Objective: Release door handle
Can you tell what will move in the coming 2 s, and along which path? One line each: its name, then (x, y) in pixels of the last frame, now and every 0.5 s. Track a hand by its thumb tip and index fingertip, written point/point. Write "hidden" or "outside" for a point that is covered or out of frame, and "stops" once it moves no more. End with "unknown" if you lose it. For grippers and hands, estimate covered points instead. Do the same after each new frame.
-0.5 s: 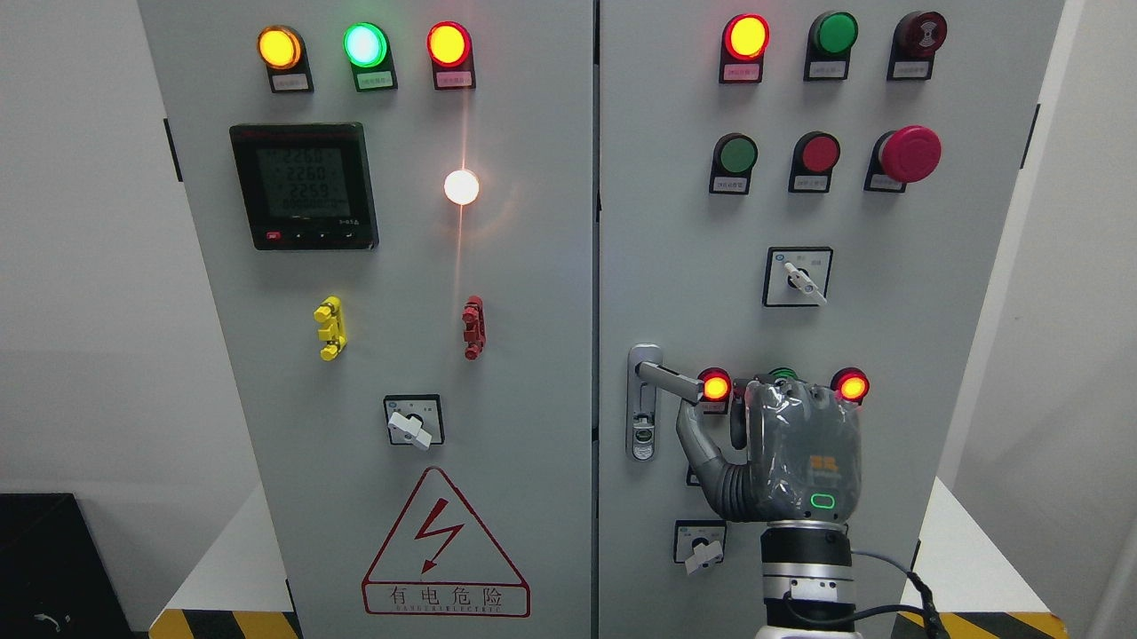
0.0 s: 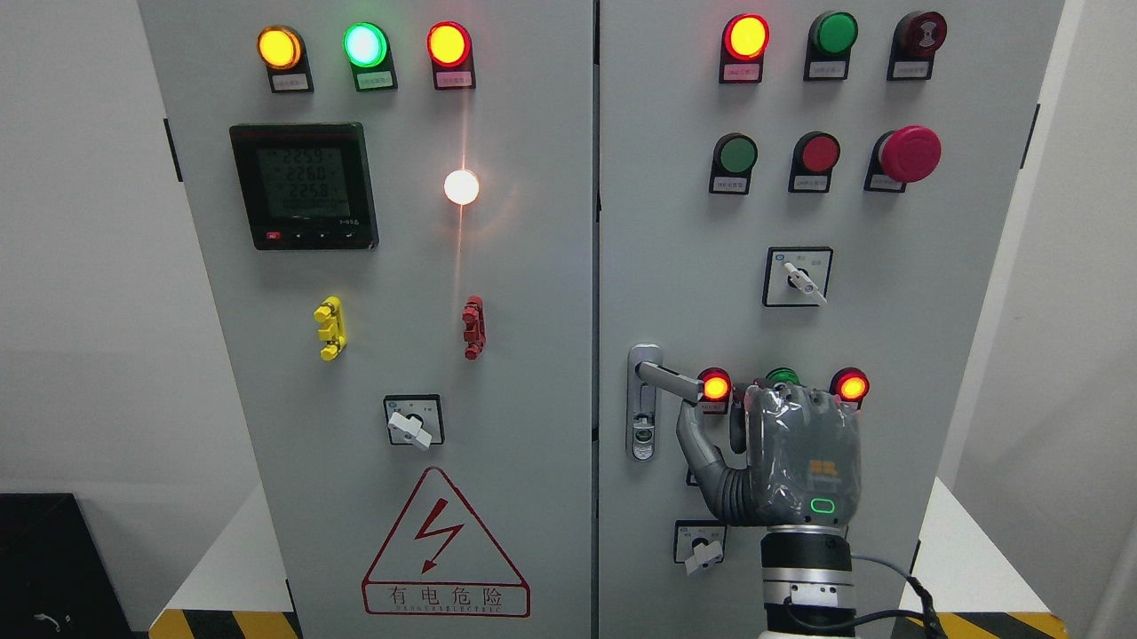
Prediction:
grey five-fingered robot hand: (686, 406)/(737, 446) (688, 417)/(737, 456) (689, 447)/(731, 449) (709, 479)/(744, 430) (730, 499)/(780, 396)

